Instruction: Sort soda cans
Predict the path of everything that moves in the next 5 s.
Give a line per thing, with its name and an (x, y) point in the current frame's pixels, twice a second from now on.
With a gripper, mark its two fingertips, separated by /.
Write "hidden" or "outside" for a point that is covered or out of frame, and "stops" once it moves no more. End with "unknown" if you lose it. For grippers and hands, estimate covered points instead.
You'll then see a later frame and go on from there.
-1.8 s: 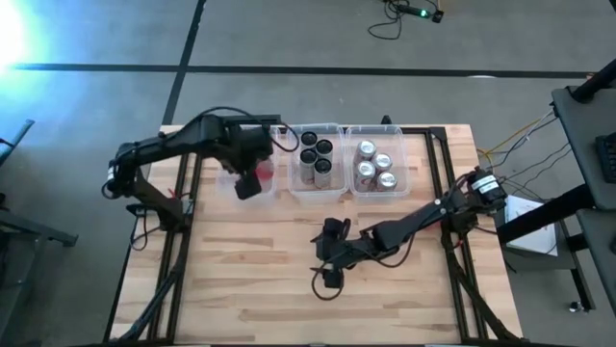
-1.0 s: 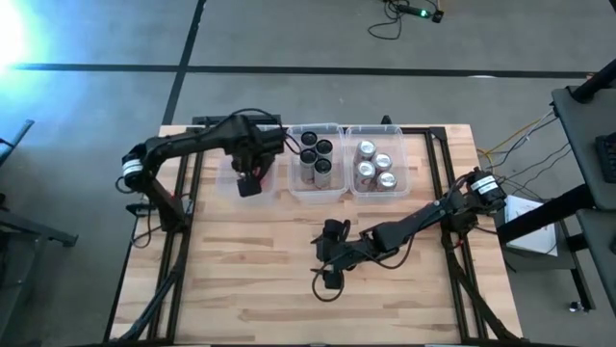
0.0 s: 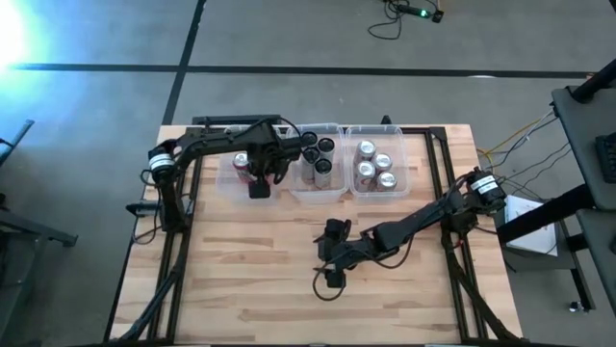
robot's left gripper: (253, 171)/(254, 186) (252, 170)/(253, 186) (254, 173)/(255, 189) (252, 171)/(254, 189) (248, 161)/(252, 179) (262, 162)/(264, 185) (277, 188)/(274, 212) (289, 213)/(281, 236) (299, 236)/(290, 257) stops
robot's right gripper: (314, 267)/(314, 243) (314, 267)/(314, 243) (315, 267)/(315, 243) (315, 267)/(316, 243) (314, 263)/(315, 239) (315, 245)/(321, 220) (378, 210)/(385, 184) (406, 209)/(417, 188) (428, 227)/(432, 204) (432, 222)/(439, 201) (430, 220)/(438, 199)

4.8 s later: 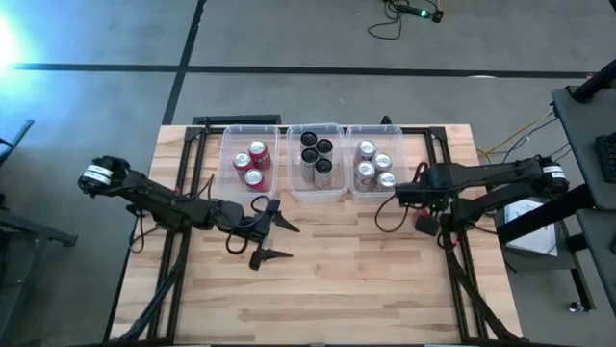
red soda can: (431, 216) (431, 214) (428, 213) (420, 217) (401, 227) (347, 245) (317, 246) (311, 245) stops
robot's left gripper: (300, 233)/(293, 256) (300, 233)/(293, 255) (298, 240)/(291, 262) (290, 237)/(283, 261) (274, 210)/(273, 234) (265, 207)/(266, 229) (248, 213)/(249, 233) (251, 212)/(252, 233) (268, 215)/(269, 237) (298, 222)/(298, 244) (312, 222)/(311, 247)
robot's right gripper: (430, 222)/(438, 201) (431, 216)/(440, 196) (424, 221)/(434, 202) (426, 222)/(433, 206) (410, 235)/(416, 218) (355, 247)/(351, 228) (324, 246)/(315, 229) (320, 249)/(311, 230) (329, 251)/(321, 226) (352, 246)/(353, 220) (368, 256)/(373, 231)

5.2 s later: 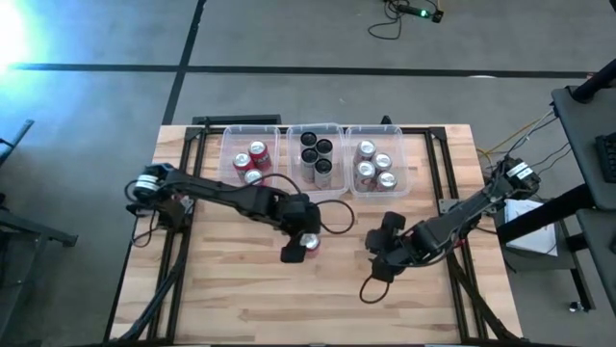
red soda can: (310, 244) (310, 244) (312, 245) (312, 245) (312, 244) (301, 239) (256, 197) (229, 169) (231, 167) (233, 169) (236, 173)
robot's left gripper: (311, 223)/(309, 248) (310, 225)/(307, 250) (312, 231)/(309, 253) (313, 232)/(310, 253) (314, 234)/(312, 253) (308, 227)/(305, 246) (259, 183)/(261, 204) (223, 154)/(232, 171) (222, 152)/(231, 168) (224, 154)/(233, 169) (227, 160)/(236, 176)
robot's right gripper: (370, 258)/(376, 233) (367, 259)/(373, 234) (367, 259)/(373, 234) (366, 258)/(371, 234) (366, 258)/(370, 234) (365, 259)/(370, 234) (362, 258)/(366, 233) stops

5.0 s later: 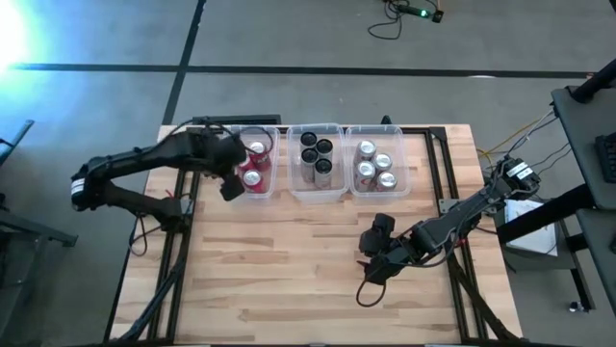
red soda can: (254, 182) (263, 178) stops
robot's left gripper: (227, 160)/(236, 176) (242, 171)/(248, 187) (244, 174)/(251, 189) (239, 171)/(248, 185) (236, 168)/(249, 184) (207, 124)/(225, 137) (194, 153)/(211, 164) (189, 169)/(204, 182) (197, 170)/(212, 182) (192, 168)/(205, 182) (221, 167)/(226, 182)
robot's right gripper: (358, 261)/(363, 236) (358, 261)/(363, 236) (362, 259)/(367, 235) (358, 264)/(362, 239) (358, 264)/(362, 240) (356, 267)/(360, 241) (358, 269)/(361, 243) (357, 272)/(361, 246) (354, 273)/(358, 247) (348, 268)/(352, 242) (320, 242)/(321, 214)

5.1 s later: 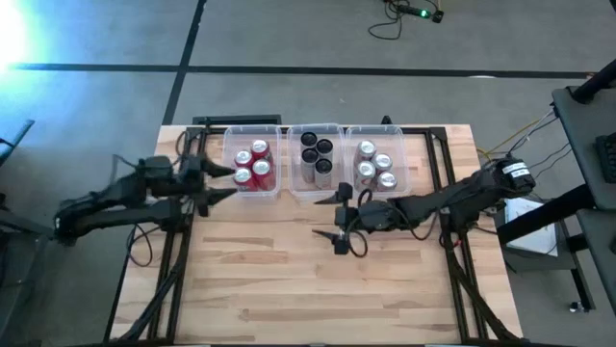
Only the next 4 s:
robot's left gripper: (229, 171)/(231, 187) (256, 178)/(254, 197) (262, 186)/(260, 208) (249, 187)/(247, 208) (246, 191)/(245, 210) stops
robot's right gripper: (315, 235)/(316, 208) (318, 220)/(319, 203) (356, 193)/(358, 180) (391, 186)/(393, 176) (391, 211)/(390, 205) (389, 207)/(389, 206) stops

